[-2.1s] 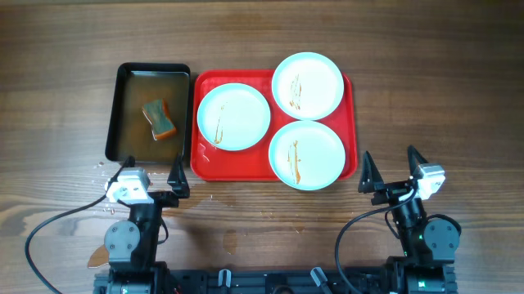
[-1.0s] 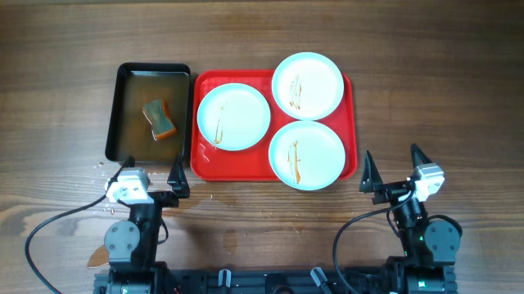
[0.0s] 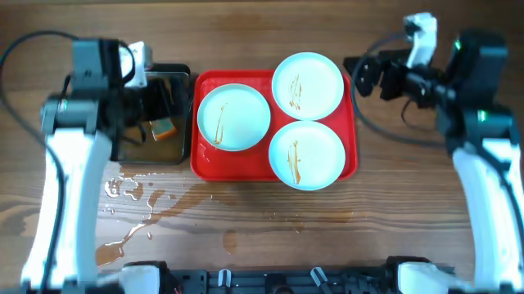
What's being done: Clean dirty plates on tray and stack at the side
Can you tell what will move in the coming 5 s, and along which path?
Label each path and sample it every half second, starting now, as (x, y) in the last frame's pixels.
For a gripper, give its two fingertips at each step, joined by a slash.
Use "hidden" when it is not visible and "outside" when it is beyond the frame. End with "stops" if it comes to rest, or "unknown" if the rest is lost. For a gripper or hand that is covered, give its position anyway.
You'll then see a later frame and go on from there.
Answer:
orange and green sponge: (159, 119) (159, 119) (159, 119) (159, 119) (160, 121) (162, 124) (190, 91) (220, 91) (223, 119) (230, 92) (229, 120)
light blue plate: (233, 117) (233, 117) (233, 117) (230, 113) (228, 111) (228, 110) (224, 111) (225, 110) (238, 109) (233, 103) (233, 106)
robot's left gripper: (151, 103)/(191, 94) (146, 103)/(185, 91) (131, 109)/(168, 93) (133, 105)/(169, 88) (153, 120)/(170, 110) (163, 124)/(164, 124) (193, 90)/(193, 90) (222, 89)/(222, 89) (226, 122)/(226, 122) (230, 90)/(231, 90) (233, 127)/(233, 127)
robot's right gripper: (344, 62)/(376, 55) (278, 60)/(301, 58) (264, 103)/(275, 104) (260, 113)/(265, 113) (263, 113)/(263, 113) (262, 112)/(263, 112) (258, 112)/(258, 112) (259, 111)/(259, 111) (272, 104)/(272, 104) (267, 106)/(268, 106) (267, 107)/(267, 107)

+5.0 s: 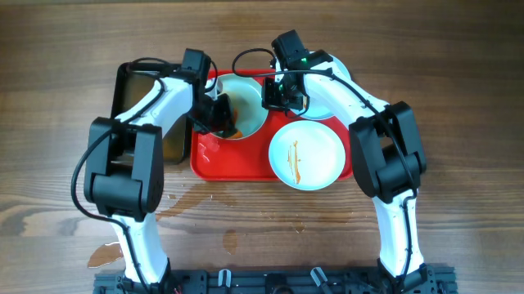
orange and green sponge: (229, 120) (222, 117) (231, 105) (237, 98) (219, 98) (179, 94) (182, 95) (184, 97) (201, 96) (227, 95) (232, 92)
light blue plate: (233, 106) (233, 105) (233, 105) (233, 104) (234, 103) (232, 103) (249, 92) (267, 81) (318, 72) (392, 64) (397, 109)
robot's left gripper: (233, 127)/(233, 127) (217, 104)/(217, 104) (244, 111)/(244, 111) (218, 95)/(218, 95) (230, 108)/(230, 108) (179, 93)/(179, 93) (155, 107)/(155, 107) (168, 99)/(168, 99) (182, 93)/(182, 93) (222, 92)/(223, 92) (230, 89)/(231, 89)
robot's right gripper: (267, 107)/(267, 107) (267, 106)/(267, 106) (267, 106)/(267, 107) (267, 106)/(267, 106) (268, 106)/(268, 106) (264, 105)/(265, 105) (261, 106)/(262, 106) (313, 64)/(313, 64) (311, 67)/(312, 67) (423, 70)/(424, 70) (423, 123)/(431, 131)

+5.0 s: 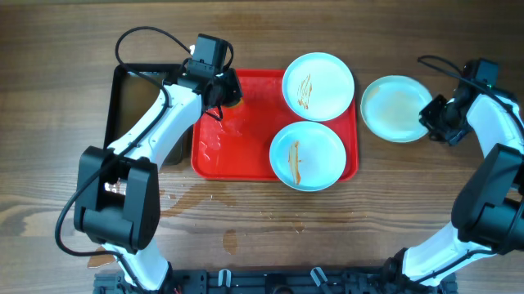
orange and green sponge: (232, 92) (232, 93) (232, 93) (233, 94) (235, 100) (234, 101) (233, 104) (231, 107) (225, 115) (229, 120) (242, 123)
light blue plate: (308, 156) (308, 156) (296, 151) (271, 139) (263, 135) (245, 130) (248, 121) (251, 112) (243, 117) (238, 120) (237, 120)
robot's left gripper: (230, 89)/(231, 89) (230, 90)/(230, 90) (230, 90)/(230, 90) (231, 89)/(231, 89) (237, 97)/(237, 97) (236, 98)/(236, 98) (235, 103)/(235, 103) (234, 107)/(234, 107) (232, 119)/(232, 119) (235, 128)/(235, 128) (236, 103)/(236, 103)
robot's right gripper: (423, 123)/(431, 131) (346, 130)/(365, 136) (328, 160)/(331, 160) (296, 142)/(303, 143) (297, 145)/(313, 147) (270, 128)/(283, 130) (269, 139)/(275, 141) (281, 119)/(282, 120) (277, 122)/(277, 123) stops

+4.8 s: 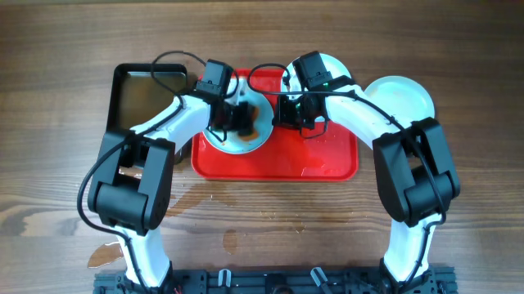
orange and green sponge: (248, 122) (233, 125) (227, 107) (246, 120) (245, 122) (235, 122) (236, 124) (258, 123) (241, 117) (227, 112) (227, 112)
light blue plate: (237, 120) (237, 119) (237, 119) (237, 119) (235, 115) (233, 113) (238, 116) (247, 121) (250, 120) stops
robot's left gripper: (250, 122)/(250, 122) (234, 126)/(234, 126) (227, 108)/(227, 108) (248, 118)/(248, 118) (227, 135)/(227, 135) (228, 108)/(228, 108) (221, 145)/(221, 145) (264, 122)/(264, 122) (236, 125)/(236, 125) (228, 107)/(228, 107) (228, 108)/(228, 108)
robot's right gripper: (274, 123)/(274, 123) (273, 123)/(274, 123) (273, 123)/(274, 123) (273, 123)/(273, 123) (272, 123)/(272, 123) (271, 123)/(271, 123) (270, 122)/(270, 122) (270, 122)/(270, 122) (264, 117)/(278, 120) (276, 112)/(291, 115) (278, 120)/(296, 125)

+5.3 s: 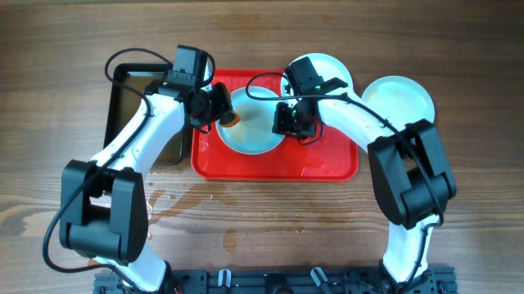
orange and green sponge: (227, 113) (217, 111) (211, 109) stops
light blue plate: (253, 120) (262, 103) (285, 81) (282, 104) (265, 140) (265, 140) (297, 130) (379, 103) (403, 101) (398, 107) (398, 107)
light blue plate: (317, 87) (317, 87) (317, 87) (317, 86) (317, 84) (317, 84) (317, 84) (317, 84) (317, 84) (319, 88) (311, 107)
robot's left gripper: (228, 108)/(228, 108) (225, 108)/(225, 108) (210, 105)/(210, 105) stops
robot's right gripper: (275, 130)/(285, 133) (286, 113)/(286, 113) (324, 75)/(325, 75) (311, 71)/(311, 71) (296, 111)/(311, 109) (292, 140)/(309, 139) (299, 135)/(300, 135) (416, 106)/(416, 107) (406, 106)/(417, 117) (315, 102)/(331, 104) (294, 149)/(308, 147)

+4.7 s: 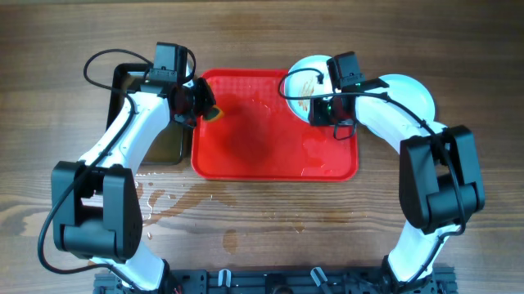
orange and green sponge: (210, 109) (210, 108) (224, 103) (246, 114) (249, 115) (254, 112) (264, 113) (273, 105) (277, 98) (280, 104) (266, 107)
light blue plate: (320, 90) (305, 118) (301, 118) (287, 117) (291, 117) (288, 118) stops
robot's left gripper: (209, 104)/(211, 103) (210, 103)/(211, 102) (225, 98)/(225, 98) (249, 112)/(249, 112) (257, 106)/(257, 106) (256, 107)/(256, 107) (268, 112)/(268, 112) (279, 106)/(279, 106) (281, 88)/(281, 88) (276, 132)/(276, 132) (261, 108)/(261, 108)
robot's right gripper: (310, 119)/(325, 119) (301, 122)/(320, 122) (325, 113)/(336, 115) (320, 119)/(320, 119) (324, 119)/(324, 119) (320, 119)/(321, 119) stops

